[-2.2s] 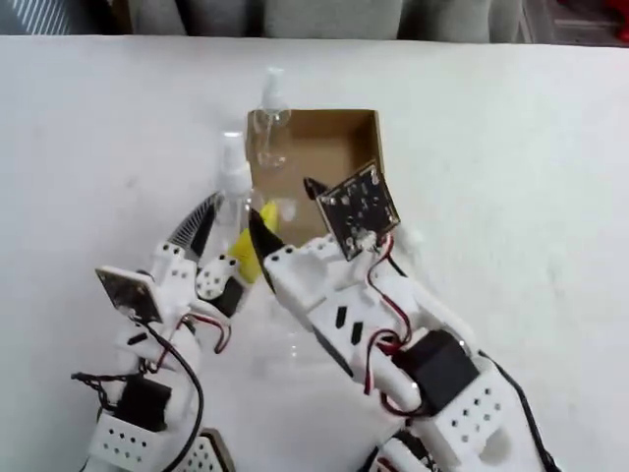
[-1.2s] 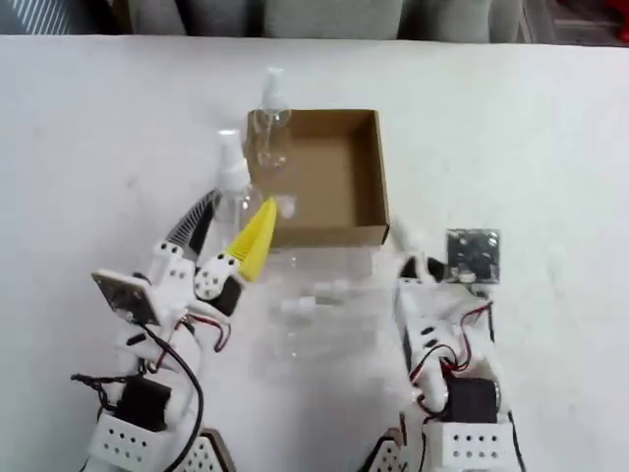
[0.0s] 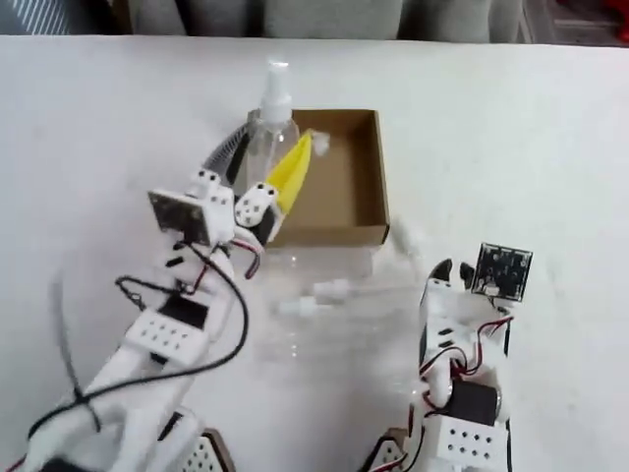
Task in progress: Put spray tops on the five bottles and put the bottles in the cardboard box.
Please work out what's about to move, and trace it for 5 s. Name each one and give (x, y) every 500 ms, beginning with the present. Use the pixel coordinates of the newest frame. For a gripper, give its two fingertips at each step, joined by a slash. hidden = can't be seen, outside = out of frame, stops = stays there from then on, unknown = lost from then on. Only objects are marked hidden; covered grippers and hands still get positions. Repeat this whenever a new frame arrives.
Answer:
clear plastic bottle: (271, 157) (274, 162) (278, 167) (278, 169) (301, 174) (313, 179) (310, 177) (310, 174) hidden hidden hidden
white spray top with tube: (277, 99) (279, 110) (281, 121) (281, 124) (321, 129) (345, 139) (344, 144) (344, 144) (344, 144) hidden hidden
left gripper: (249, 124)/(310, 133) (253, 132)/(308, 138) (257, 140)/(307, 143) (258, 144)/(308, 147) (262, 145)/(316, 155) (267, 153)/(318, 165) (271, 161)/(316, 172) (274, 165)/(314, 177) (291, 168)/(325, 186) (299, 161)/(332, 183) (300, 158)/(339, 184)

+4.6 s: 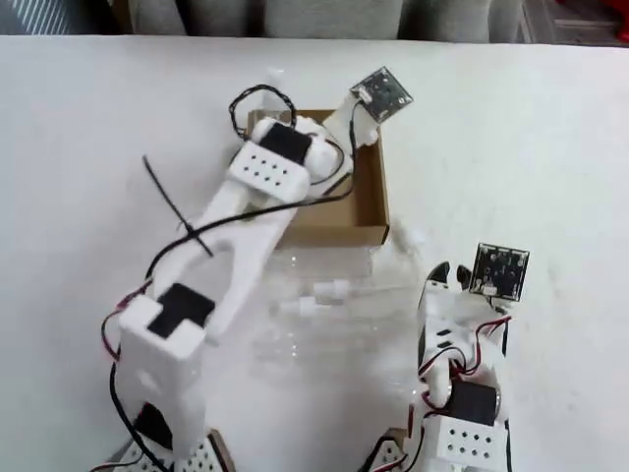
clear plastic bottle: hidden hidden hidden hidden hidden hidden (313, 173) (316, 179) (322, 184) (328, 183) (332, 181)
left gripper: (300, 159)/(333, 182) (300, 157)/(341, 184) (301, 155)/(349, 187) (302, 155)/(349, 186) (304, 155)/(348, 185) (305, 154)/(348, 185) (305, 156)/(348, 187) (306, 160)/(344, 191) (311, 164)/(347, 193) (317, 165)/(351, 188) (322, 164)/(354, 183)

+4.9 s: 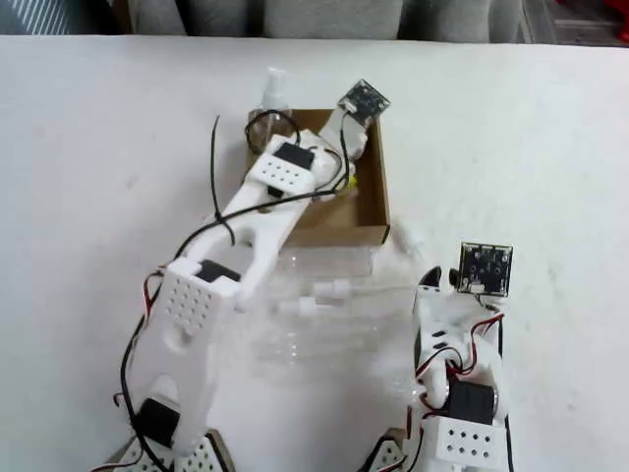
clear plastic bottle: (332, 182) (331, 175) (330, 169) (330, 163) (334, 159) (331, 163) (298, 182) (196, 214) (169, 233) stops
white spray top with tube: (356, 146) (358, 136) (360, 126) (365, 119) (381, 126) (395, 135) (403, 146) stops
left gripper: (322, 165)/(354, 185) (323, 157)/(356, 177) (323, 150)/(357, 169) (324, 142)/(360, 161) (329, 134)/(367, 153) (324, 139)/(366, 158) (285, 163)/(333, 181) (182, 191)/(236, 198) (145, 219)/(197, 221) stops
right gripper: (439, 266)/(453, 268) (439, 266)/(453, 268) (439, 266)/(453, 268) (439, 266)/(453, 268) (439, 266)/(453, 268) (444, 268)/(457, 270) (457, 275)/(469, 278) (476, 282)/(488, 285) (494, 250)/(509, 254) (477, 201)/(499, 204) (443, 160)/(468, 163)

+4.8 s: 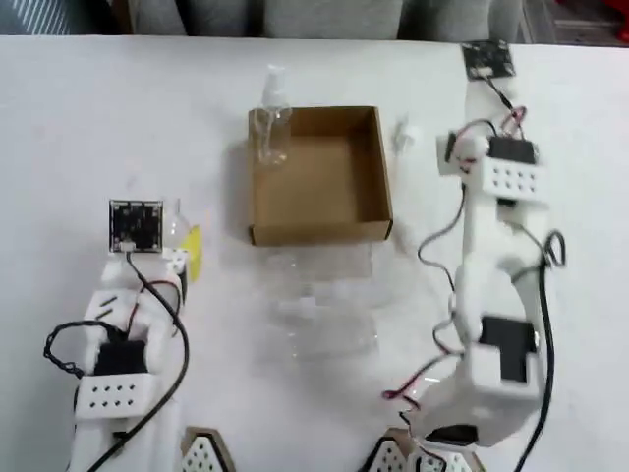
clear plastic bottle: (170, 236) (170, 235) (170, 233) (170, 232) (170, 232) (170, 232) (170, 234) (170, 234) (158, 222) (167, 211) (191, 203)
white spray top with tube: (403, 146) hidden hidden hidden hidden hidden hidden hidden (532, 348) stops
left gripper: (146, 224)/(199, 226) (146, 223)/(198, 224) (146, 221)/(197, 222) (145, 219)/(197, 220) (145, 219)/(197, 220) (145, 219)/(197, 220) (146, 221)/(197, 222) (146, 221)/(198, 222) (137, 211)/(187, 204) (148, 199)/(197, 190) (175, 187)/(223, 181)
right gripper: (447, 162)/(474, 165) (437, 157)/(459, 160) (427, 152)/(444, 154) (417, 147)/(429, 148) (468, 165)/(480, 168) (501, 214)/(512, 219) (512, 282)/(524, 288) (516, 303)/(532, 312) (508, 287)/(525, 295) (444, 280)/(459, 284) (344, 284)/(357, 282)

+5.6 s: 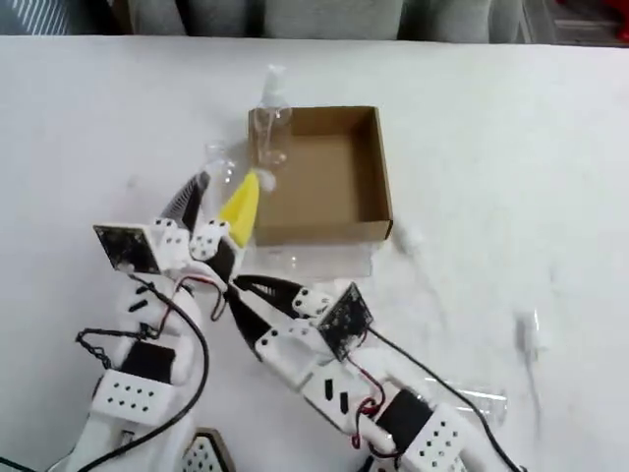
left gripper: (206, 172)/(254, 171) (206, 171)/(253, 170) (203, 171)/(251, 168) (202, 171)/(250, 167) (202, 171)/(250, 168) (202, 171)/(250, 169) (202, 173)/(250, 171) (203, 176)/(251, 175) (203, 180)/(252, 180) (204, 183)/(253, 185) (204, 183)/(253, 185)
right gripper: (225, 288)/(234, 280) (233, 280)/(240, 271) (241, 272)/(247, 265) (243, 269)/(250, 263) (239, 272)/(245, 267) (234, 276)/(240, 270) (228, 276)/(235, 267) (234, 259)/(240, 250) (242, 254)/(247, 245) (249, 248)/(253, 241) (244, 265)/(249, 259)

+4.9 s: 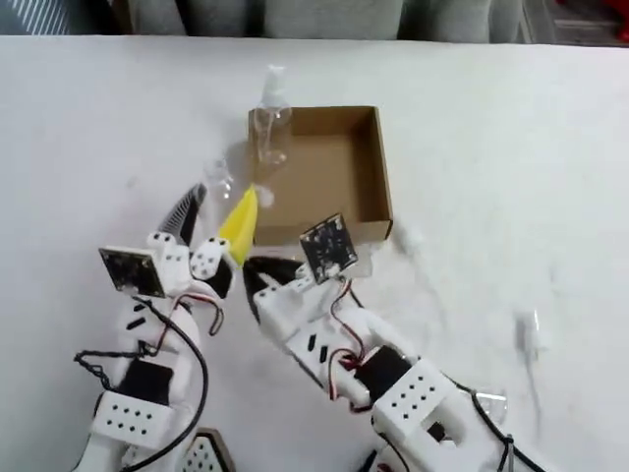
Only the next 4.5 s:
clear plastic bottle: (222, 204) (225, 207) (231, 212) (234, 216) (238, 220) (239, 222) (240, 223) (241, 223) (241, 226) (242, 235)
left gripper: (203, 183)/(253, 185) (209, 186)/(258, 189) (215, 191)/(264, 195) (220, 195)/(269, 200) (224, 199)/(274, 204) (225, 200)/(275, 205) (224, 200)/(275, 205) (225, 200)/(276, 205) (226, 204)/(277, 209) (227, 215)/(278, 222)
right gripper: (244, 264)/(249, 258) (246, 268)/(251, 262) (250, 271)/(255, 263) (252, 276)/(257, 268) (253, 281)/(259, 272) (256, 277)/(262, 267) (263, 270)/(268, 260) (276, 262)/(281, 255) (357, 239)/(364, 236) (464, 245)/(476, 248)

